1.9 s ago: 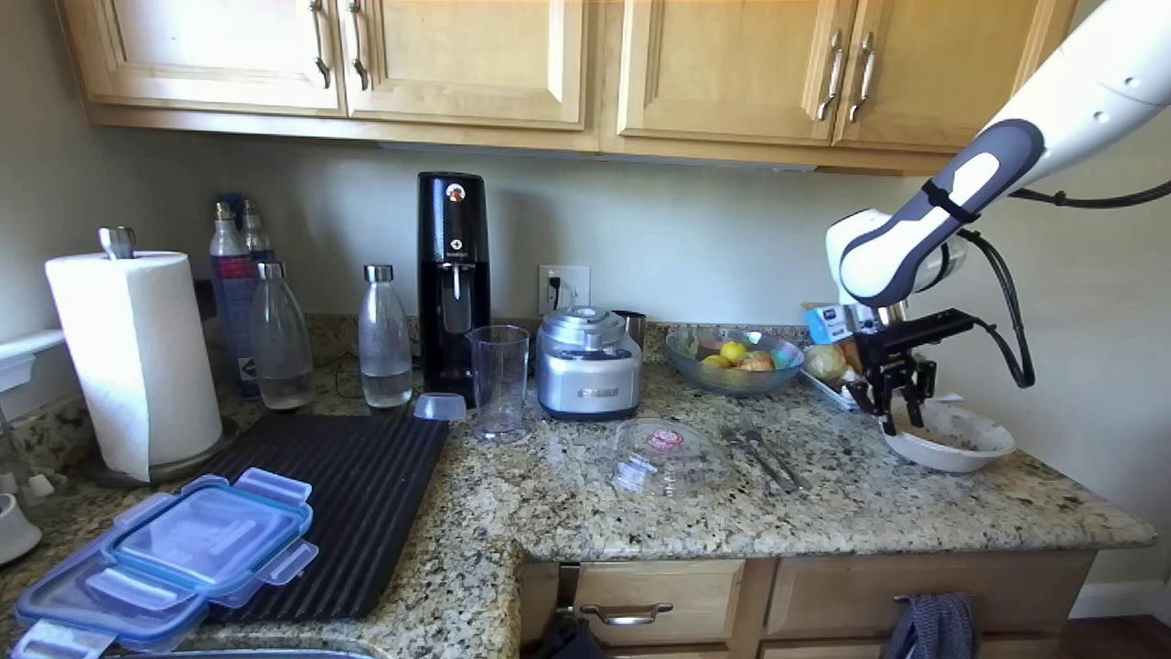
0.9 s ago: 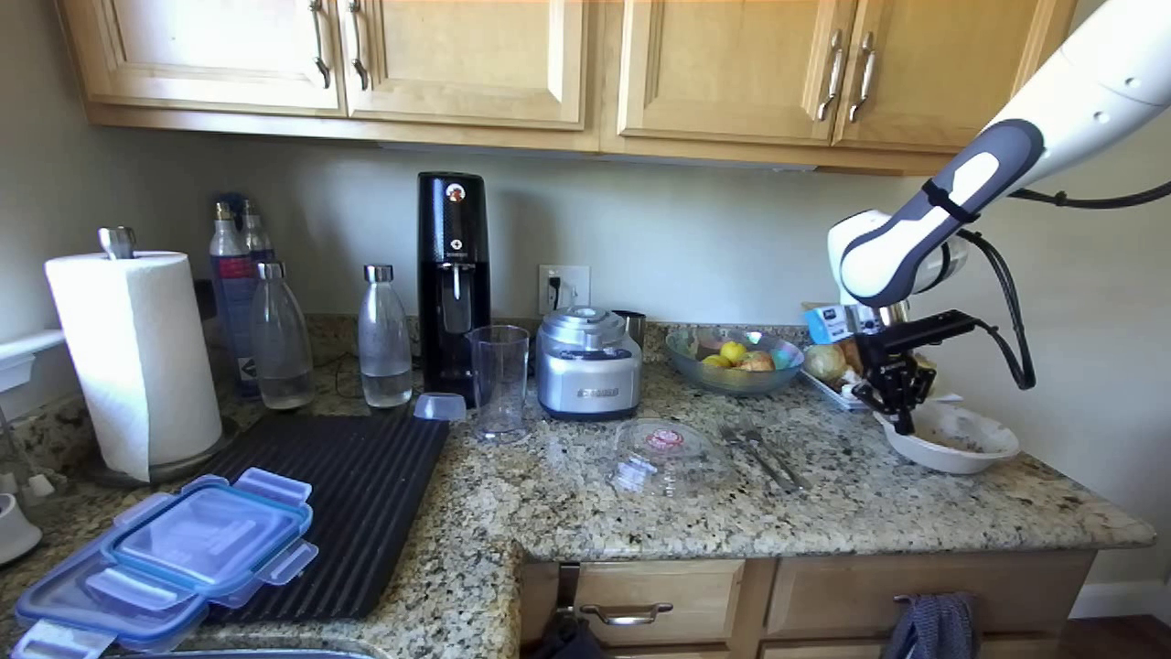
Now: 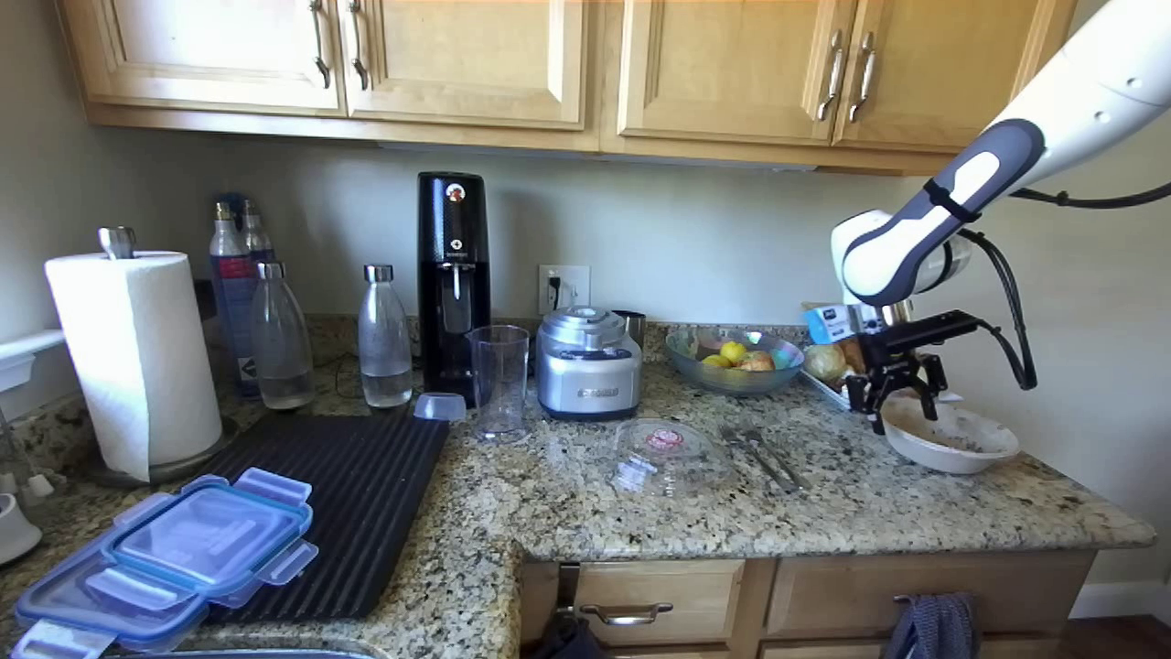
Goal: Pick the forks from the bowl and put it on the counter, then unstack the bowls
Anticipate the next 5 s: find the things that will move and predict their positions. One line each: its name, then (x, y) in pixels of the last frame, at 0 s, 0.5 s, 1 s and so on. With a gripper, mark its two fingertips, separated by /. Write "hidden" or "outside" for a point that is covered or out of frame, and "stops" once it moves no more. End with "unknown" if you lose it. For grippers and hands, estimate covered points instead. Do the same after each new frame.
gripper: (929, 420)/(883, 434) (932, 420)/(886, 434) (932, 425)/(892, 436) (925, 436)/(903, 442) (913, 435)/(908, 437) (912, 435)/(908, 437) (909, 428)/(906, 429) (912, 424)/(904, 427) (917, 420)/(899, 429) (924, 426)/(904, 436) (926, 440)/(914, 446)

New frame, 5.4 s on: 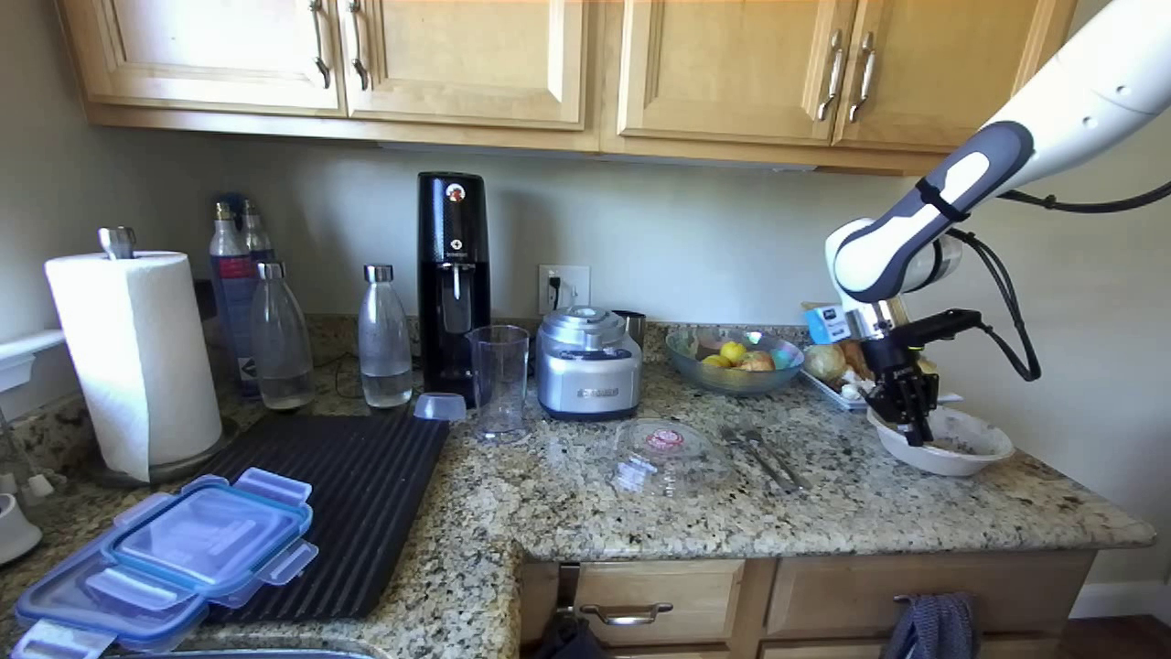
white bowl with food residue: (940, 436) (940, 436) (940, 436) (944, 437) (957, 442) (958, 442) (953, 436) (947, 429) (947, 418) (953, 401) (949, 393)
gripper: (926, 442)/(918, 446) (928, 441)/(915, 447) (927, 444)/(918, 448) (930, 448)/(921, 452) (926, 449)/(922, 450) (922, 444)/(919, 445) (917, 436)/(914, 437) (919, 420)/(916, 422) (924, 407)/(922, 408) (922, 395)/(920, 398) (910, 404)/(908, 407)

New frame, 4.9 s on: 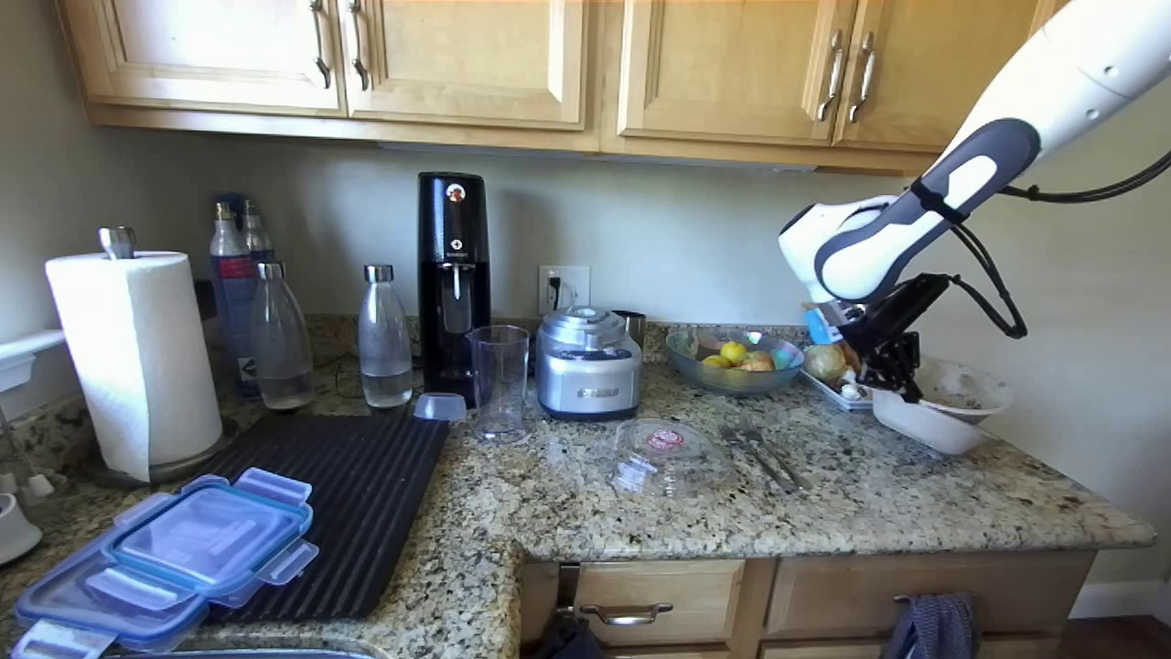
white bowl with food residue: (951, 390) (943, 402) (935, 414) stops
gripper: (915, 398)/(912, 400) (902, 428)/(900, 431) (905, 429)/(897, 442) (895, 405)/(873, 435) (910, 381)/(881, 410) (958, 391)/(916, 408) (982, 398)/(932, 407) (980, 401)/(930, 409) (1001, 404)/(948, 409) (999, 413)/(946, 413) (986, 421)/(955, 419)

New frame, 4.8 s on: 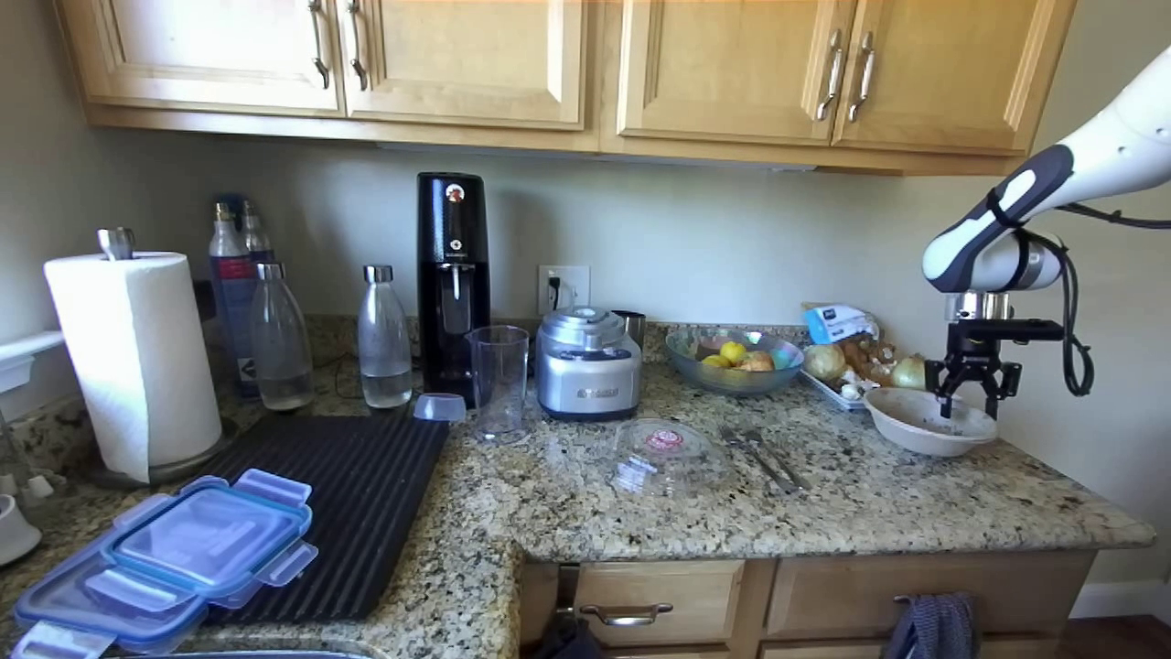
white bowl with food residue: (931, 417) (918, 411) (907, 410) (912, 409) (920, 408) (922, 415) (925, 424) (925, 423) (923, 418) (922, 413) (922, 402)
gripper: (990, 419)/(949, 417) (977, 422)/(963, 421) (966, 417)/(962, 417) (968, 415)/(964, 414) (977, 394)/(973, 394) (979, 403)/(975, 404) (982, 421)/(978, 422) (968, 409)/(964, 411) (971, 409)/(967, 410) (975, 396)/(971, 397) (973, 380)/(969, 381)

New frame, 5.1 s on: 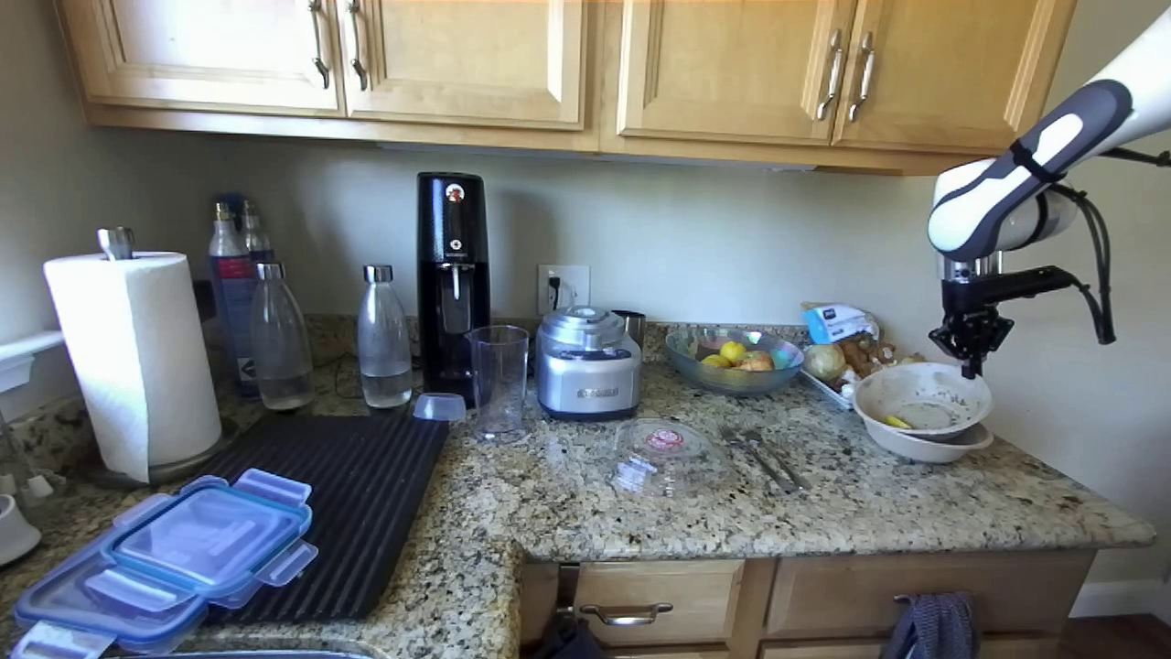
white bowl with food residue: (922, 399) (922, 397) (928, 409) (934, 422) (935, 429) (935, 432) (935, 432) (935, 432) (935, 432) (931, 425) (928, 425)
gripper: (974, 376)/(970, 377) (974, 368)/(971, 368) (974, 373)/(971, 373) (1000, 415)/(997, 415) (1001, 426)/(997, 425) (990, 410)/(965, 409) (998, 404)/(951, 403) (1001, 418)/(948, 413) (999, 433)/(962, 427) (987, 433)/(976, 431) (981, 427)/(975, 426)

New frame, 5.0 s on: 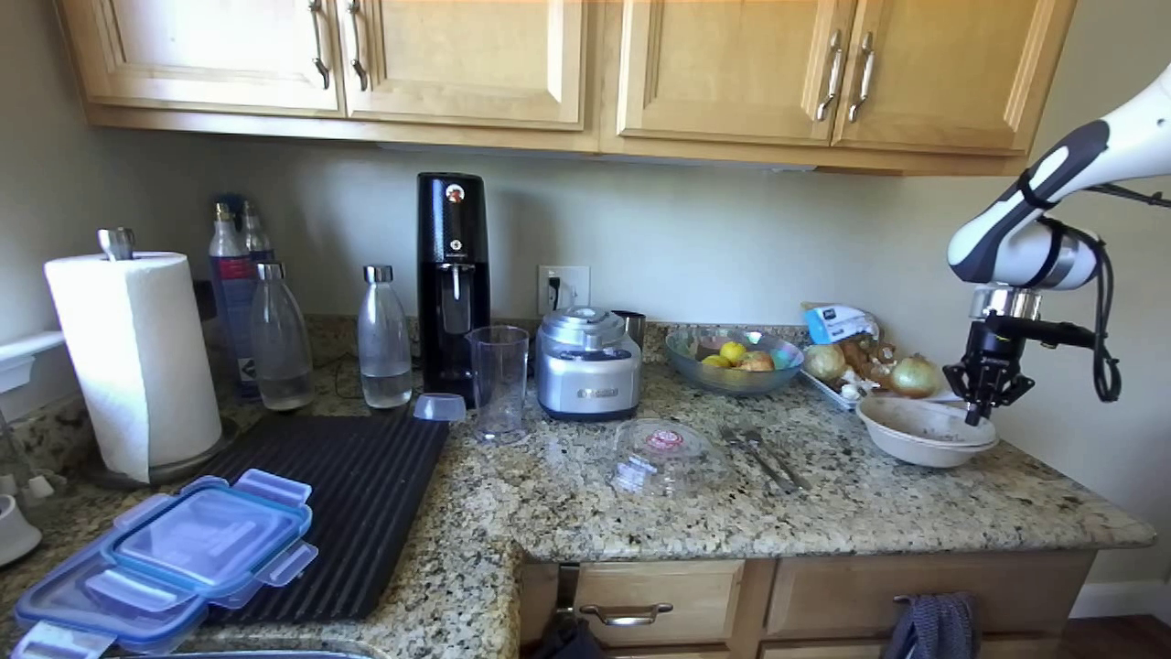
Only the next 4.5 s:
gripper: (981, 427)/(975, 426) (983, 420)/(976, 420) (983, 420)/(975, 422) (999, 422)/(967, 429) (1003, 424)/(973, 428) (1004, 426)/(1000, 426) (1000, 424)/(996, 423) (986, 422)/(982, 421) (989, 424)/(985, 423) (981, 405)/(978, 405)

